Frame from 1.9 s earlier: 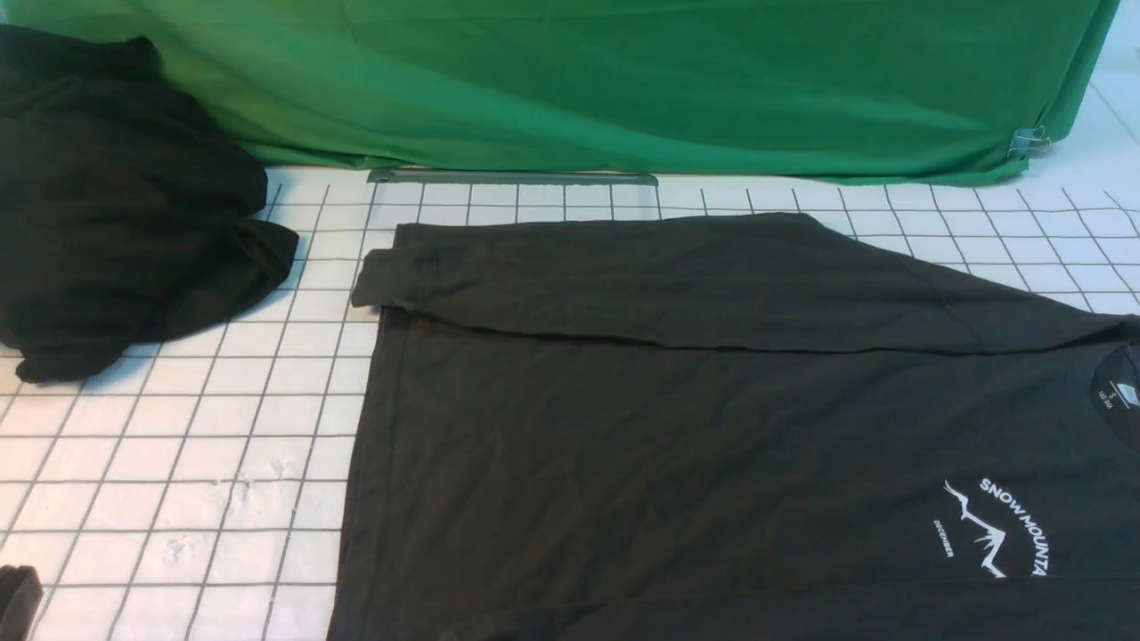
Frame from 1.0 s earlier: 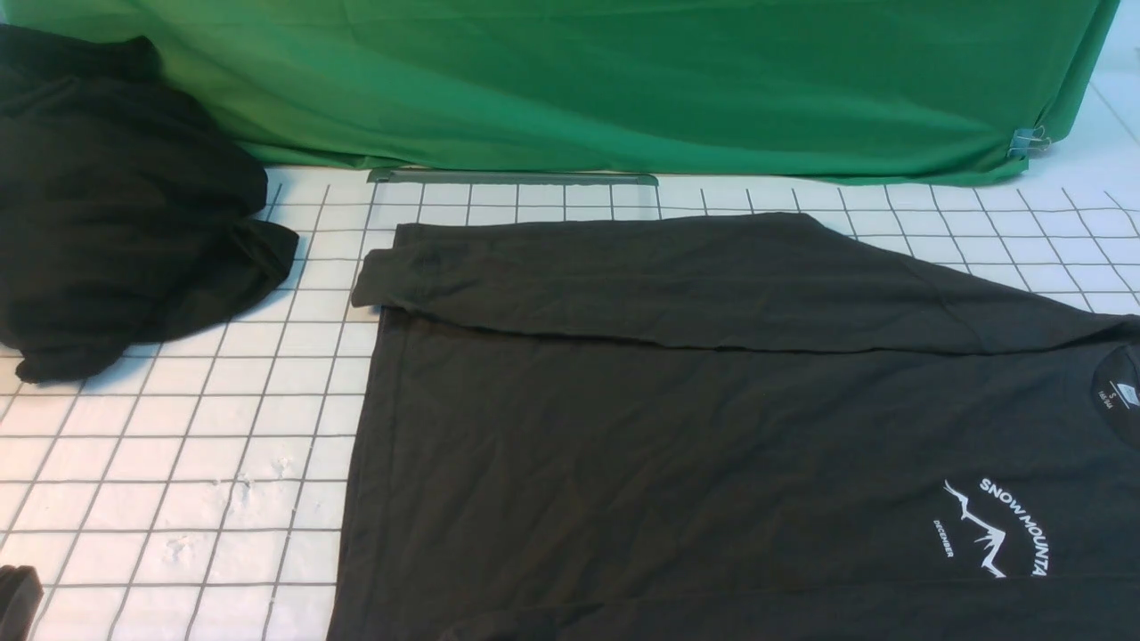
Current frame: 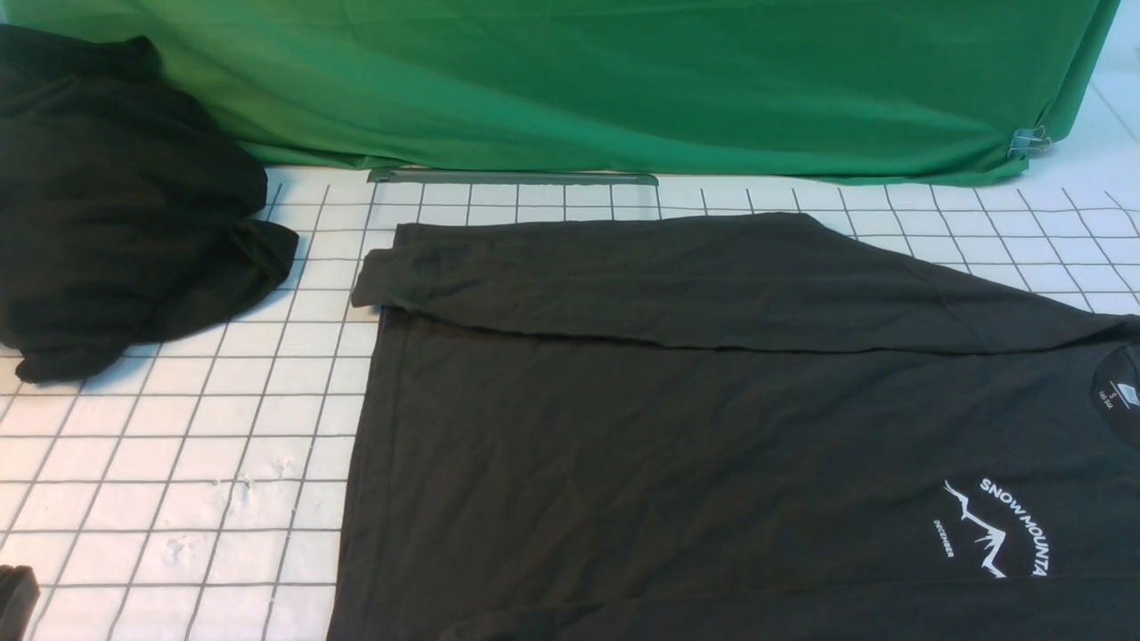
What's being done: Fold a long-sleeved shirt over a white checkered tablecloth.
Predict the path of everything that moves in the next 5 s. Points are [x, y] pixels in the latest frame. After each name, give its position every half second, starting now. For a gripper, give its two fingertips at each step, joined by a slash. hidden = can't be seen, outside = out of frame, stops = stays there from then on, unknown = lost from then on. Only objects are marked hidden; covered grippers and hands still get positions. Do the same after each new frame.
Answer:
robot's left gripper: [20, 584]/[22, 584] [78, 554]/[77, 553] outside [307, 612]/[309, 612] [359, 628]/[406, 629] outside outside [399, 384]/[402, 383] [382, 366]/[397, 361] [383, 305]/[426, 288] [339, 292]/[372, 276]
robot's right gripper: outside outside outside outside outside outside outside [1138, 561]/outside [1136, 545]/outside [1133, 530]/outside [1131, 530]/outside

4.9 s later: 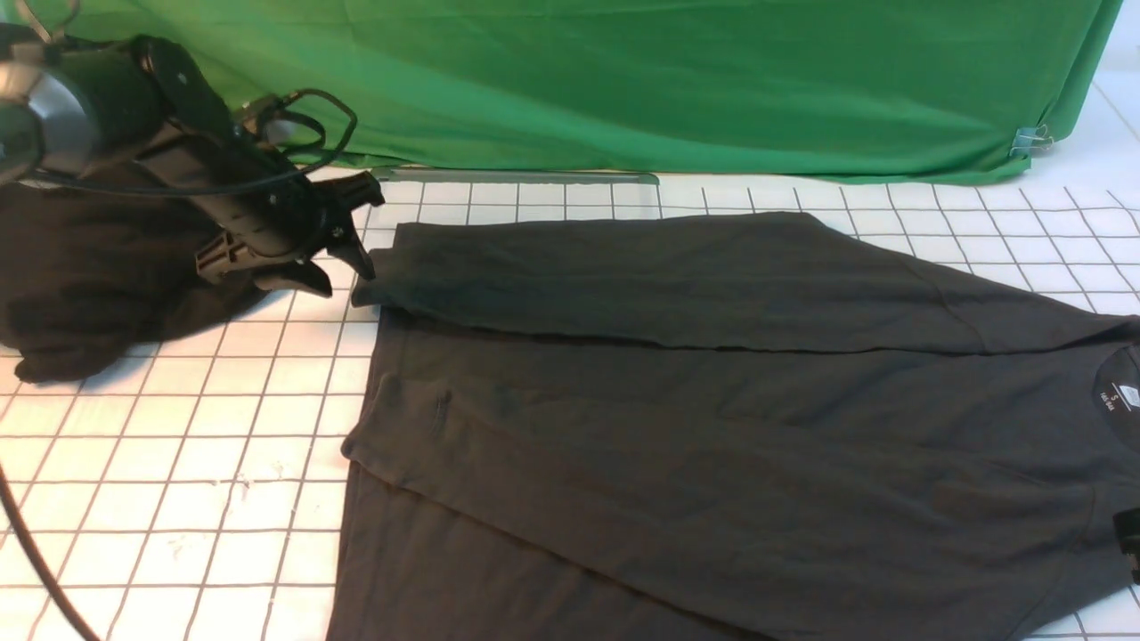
robot's left gripper: [334, 287]/[368, 271] [367, 301]/[387, 288] [353, 183]/[357, 181] [348, 524]/[352, 522] [326, 586]/[377, 570] outside outside outside outside outside outside
robot's right gripper: [1131, 530]/outside [1130, 529]/outside [1129, 531]/outside [1128, 539]/outside [1126, 537]/outside [1125, 535]/outside [1125, 533]/outside [1126, 554]/outside outside/[1025, 619] outside outside

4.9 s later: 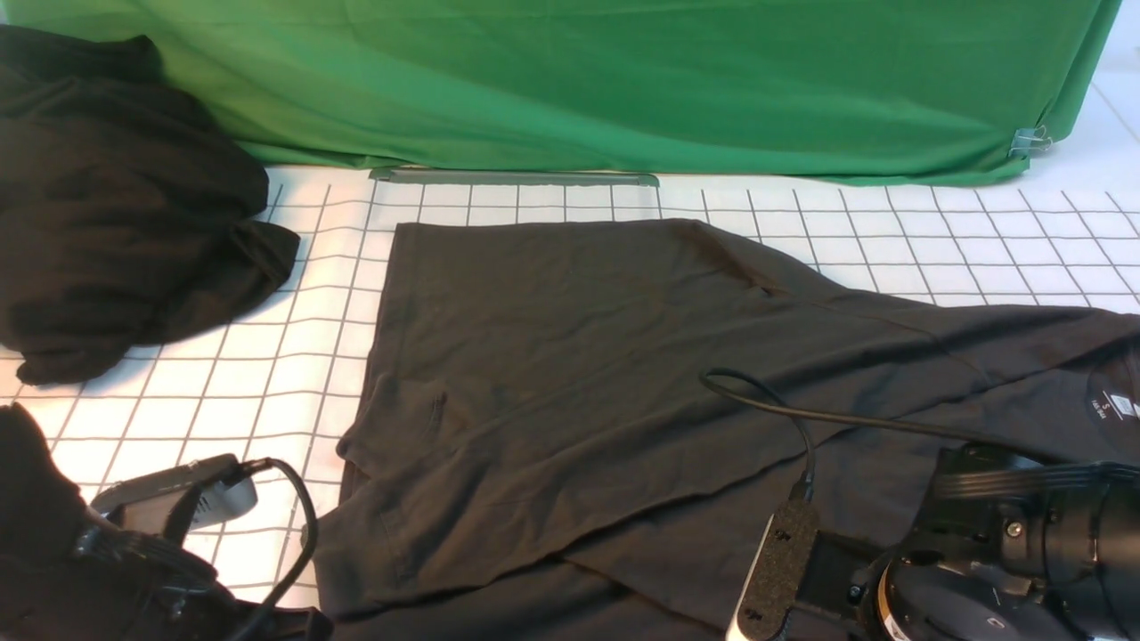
black long-sleeved shirt: [721, 447] [718, 469] [715, 470] [714, 447] [713, 424] [712, 408] [712, 399] [712, 399] [712, 399] [708, 388] [700, 377]
robot's left gripper: outside outside outside [346, 405]/[350, 404] [391, 296]/[395, 295] [383, 278]/[391, 274] [384, 294]/[392, 290] [372, 354]/[397, 348] [388, 338]/[433, 326] [405, 288]/[407, 287] [378, 227]/[381, 226]
robot's right gripper: outside [953, 639]/[956, 634] outside [891, 412]/[895, 408] [860, 337]/[863, 334] [823, 310]/[828, 306] [798, 304]/[805, 298] [793, 309]/[804, 300] [792, 309]/[805, 299] [800, 300]/[806, 295] [776, 253]/[783, 248]

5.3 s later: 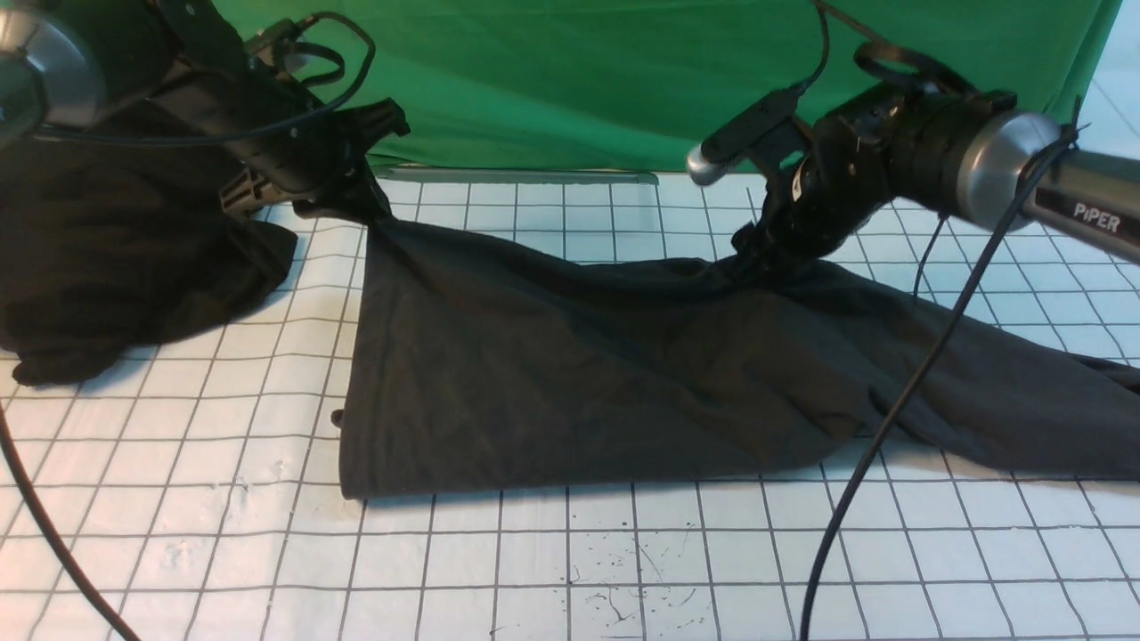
black long-sleeved shirt: [695, 370] [702, 381] [702, 381] [702, 381] [702, 381] [702, 381] [704, 381] [708, 383] stops
robot's left gripper: [372, 213]/[383, 207] [326, 205]/[347, 196] [421, 293]/[422, 293] [394, 285]/[418, 281] [397, 275]/[434, 267] [397, 275]/[435, 266] [398, 273]/[435, 265] [398, 276]/[435, 267] [384, 298]/[422, 291] [355, 344]/[396, 337] [347, 388]/[388, 382]
robot's right gripper: [753, 265]/[799, 235] [750, 274]/[751, 273] [727, 264]/[728, 263] outside outside outside outside outside outside outside outside

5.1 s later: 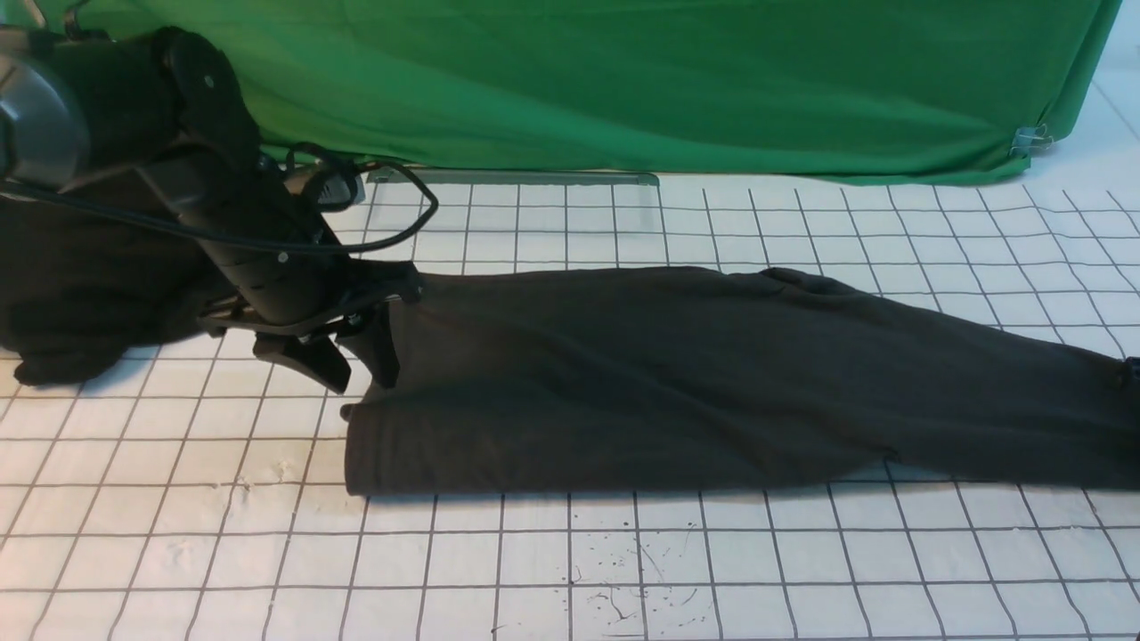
black long-sleeved shirt: [712, 386] [729, 383] [742, 374] [755, 365] [663, 376] [623, 390] [621, 390] [620, 390] [620, 390] [622, 391] [638, 422]
robot's left gripper: [348, 380]/[389, 374] [391, 368]/[410, 363] [382, 342]/[384, 342] [409, 506]/[410, 506] [312, 405]/[313, 405] [280, 358]/[282, 357] [282, 354]/[284, 354] [349, 369]/[359, 366] [367, 474]/[428, 465] [429, 482]/[455, 476] [447, 495]/[453, 494]
robot's right gripper: outside outside outside [1036, 175]/[1038, 175] [687, 157]/[689, 157] [452, 311]/[463, 310] [477, 269]/[553, 249] [860, 257]/[861, 257] [796, 502]/[861, 485] [788, 499]/[823, 488] [863, 526]/[870, 523]

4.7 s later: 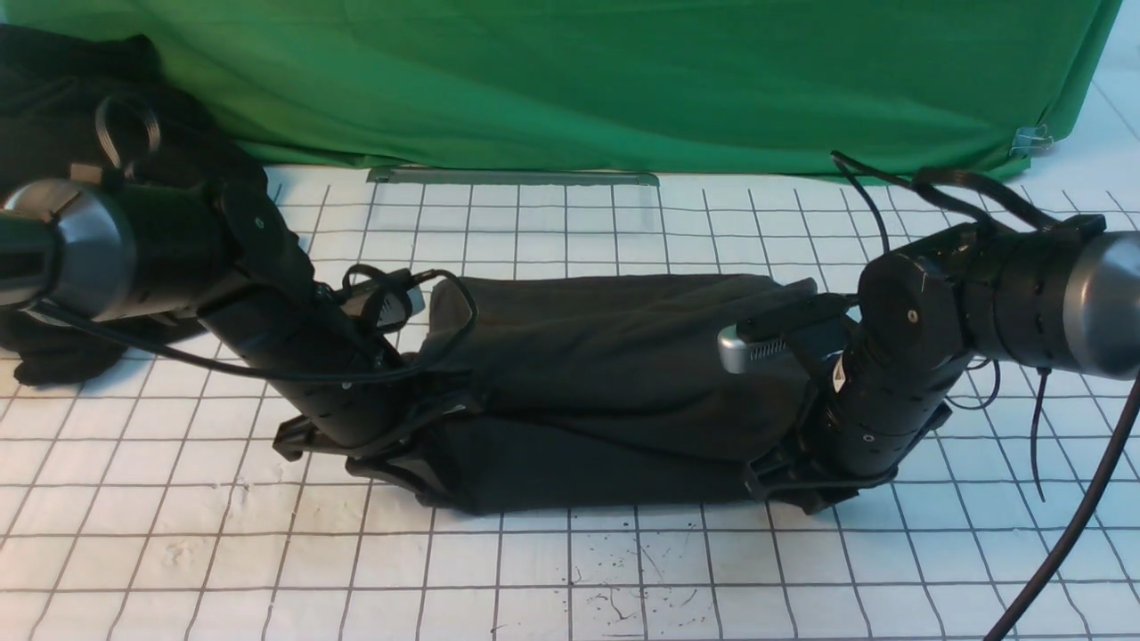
black long-sleeved shirt: [623, 392] [647, 443] [664, 479] stops
robot's left gripper: [443, 486]/[448, 485] [461, 559]/[467, 558] [459, 573]/[474, 572] [412, 551]/[475, 552] [410, 482]/[465, 484] [420, 473]/[457, 474] [417, 470]/[453, 471] [417, 466]/[454, 468] [427, 454]/[463, 455] [403, 384]/[403, 384] [178, 336]/[178, 336]
robot's right gripper: [809, 501]/[815, 499] [887, 571]/[894, 568] [871, 604]/[912, 589] [921, 543]/[979, 521] outside outside outside outside outside outside outside

